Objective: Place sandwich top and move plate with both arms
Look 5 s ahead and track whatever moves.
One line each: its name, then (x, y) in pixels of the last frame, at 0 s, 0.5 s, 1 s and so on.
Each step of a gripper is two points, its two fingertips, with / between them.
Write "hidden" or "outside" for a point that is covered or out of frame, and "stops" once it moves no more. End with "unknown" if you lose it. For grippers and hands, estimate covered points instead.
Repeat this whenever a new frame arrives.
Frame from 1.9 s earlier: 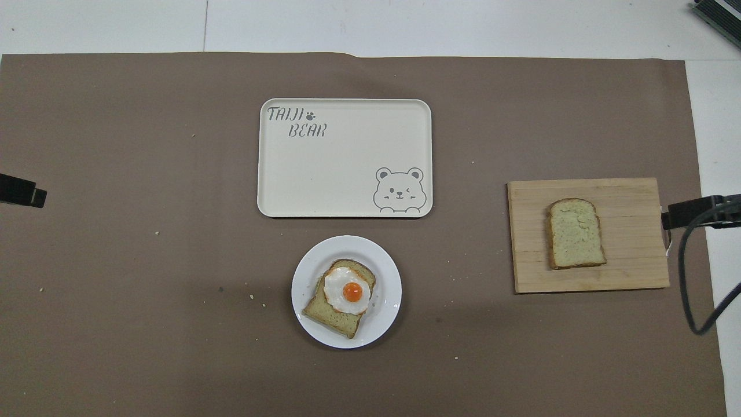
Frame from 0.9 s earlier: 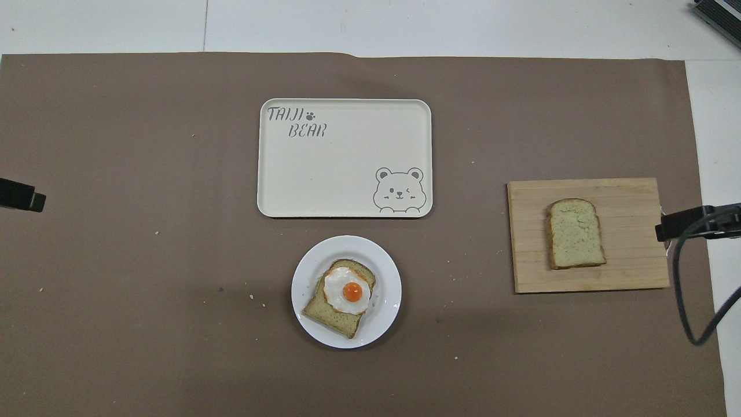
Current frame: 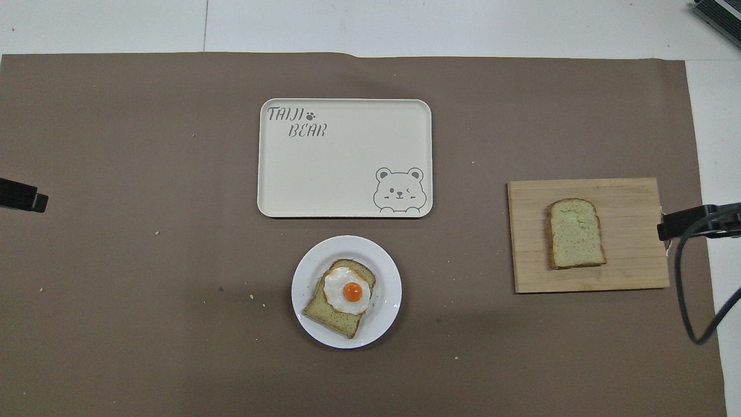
robot's right gripper: (732, 229)/(664, 232) (735, 230)/(668, 232) (713, 222)/(649, 225) (714, 225)/(650, 227) (685, 216)/(626, 218) (642, 207)/(591, 209) (619, 203)/(573, 205) (614, 220)/(572, 220) (611, 223)/(571, 224) (611, 228)/(573, 228) (600, 229)/(577, 229)

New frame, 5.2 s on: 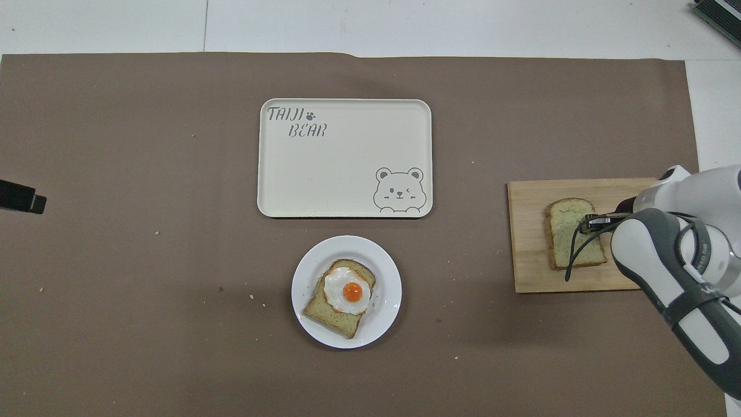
plain bread slice: (575, 233) (573, 232) (570, 226) (556, 223) (509, 229) (474, 238) (423, 246) (376, 256) (338, 269) (329, 273) (341, 274)
robot's right gripper: (597, 228)/(583, 228) (592, 228)/(590, 228) (593, 216)/(591, 216) (581, 211)/(579, 212) (533, 218)/(531, 218) (497, 226)/(495, 226) (448, 238)/(446, 238) (395, 252)/(393, 251) (356, 268)/(354, 268) (353, 272)/(351, 271) (367, 269)/(365, 269)

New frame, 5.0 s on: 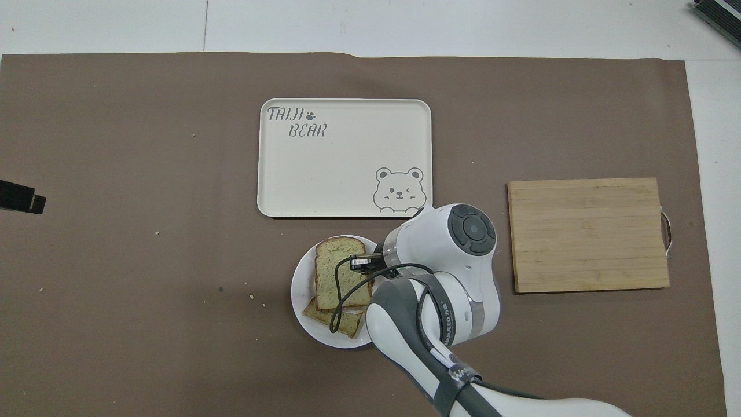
robot's left gripper: (36, 205)/outside (36, 205)/outside (39, 209)/outside (64, 212)/(3, 204) (150, 211)/(109, 211) (205, 226)/(182, 228) (237, 259)/(226, 259) (277, 279)/(270, 275) (286, 279)/(281, 276) (296, 286)/(291, 284) (301, 285)/(299, 285)
robot's right gripper: (367, 269)/(365, 269) (383, 265)/(361, 265) (435, 232)/(395, 235) (494, 206)/(451, 208) (542, 198)/(495, 198) (604, 212)/(550, 207) (659, 216)/(598, 212) (695, 212)/(632, 214) (717, 222)/(649, 227) stops

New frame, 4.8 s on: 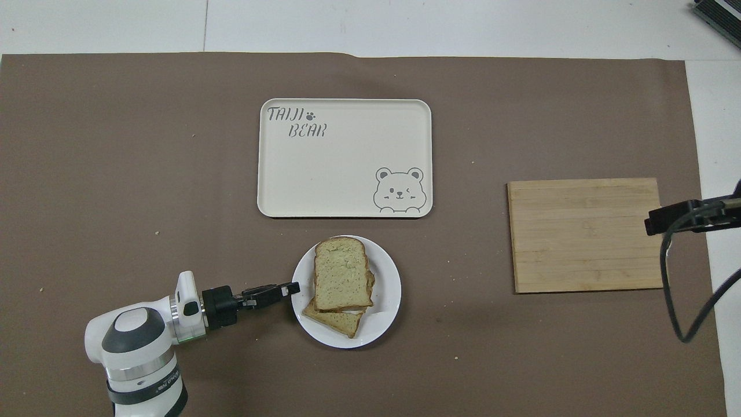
plain bread slice: (343, 275) (341, 275) (340, 272) (336, 233) (329, 180) (329, 152) (330, 146) stops
white round plate: (346, 291) (346, 292) (346, 289) (344, 250) (337, 198) (335, 168) (336, 162) stops
bread slice with fried egg: (340, 298) (340, 299) (340, 296) (339, 257) (333, 206) (330, 175) (331, 168) stops
robot's left gripper: (298, 284)/(296, 284) (301, 285)/(299, 285) (300, 286)/(300, 286) (296, 256)/(296, 256) (287, 194)/(286, 194) (289, 169)/(289, 169) (293, 163)/(290, 165) (277, 140)/(252, 146) (176, 153)/(136, 138) (43, 167)/outside outside

